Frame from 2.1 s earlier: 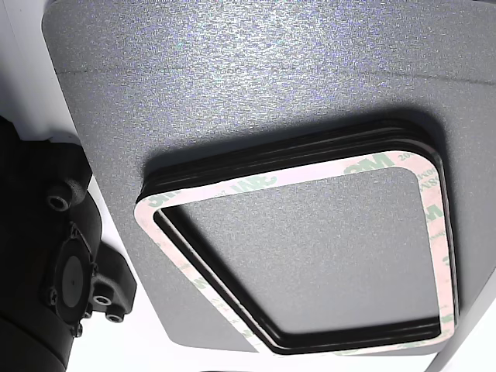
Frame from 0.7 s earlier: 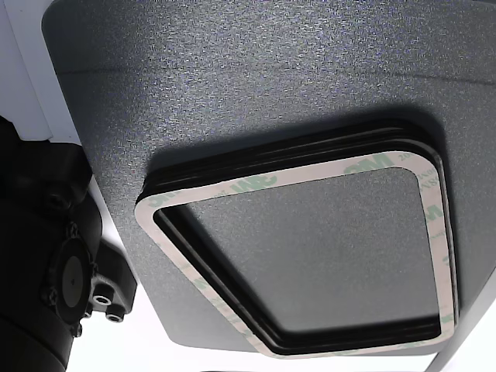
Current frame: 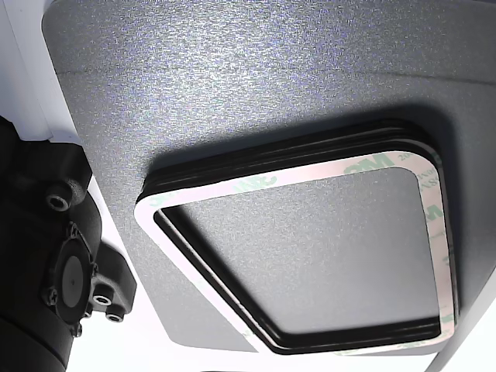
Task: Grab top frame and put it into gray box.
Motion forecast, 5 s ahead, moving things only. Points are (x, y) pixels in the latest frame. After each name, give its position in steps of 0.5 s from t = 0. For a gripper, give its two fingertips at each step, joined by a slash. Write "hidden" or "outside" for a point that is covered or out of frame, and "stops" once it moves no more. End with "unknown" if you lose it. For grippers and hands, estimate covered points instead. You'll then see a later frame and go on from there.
black robot gripper: outside outside (382, 351)/(478, 348) (393, 285)/(483, 283) (395, 248)/(477, 248) (392, 231)/(463, 234) (393, 219)/(451, 223) (398, 214)/(442, 220) outside outside outside

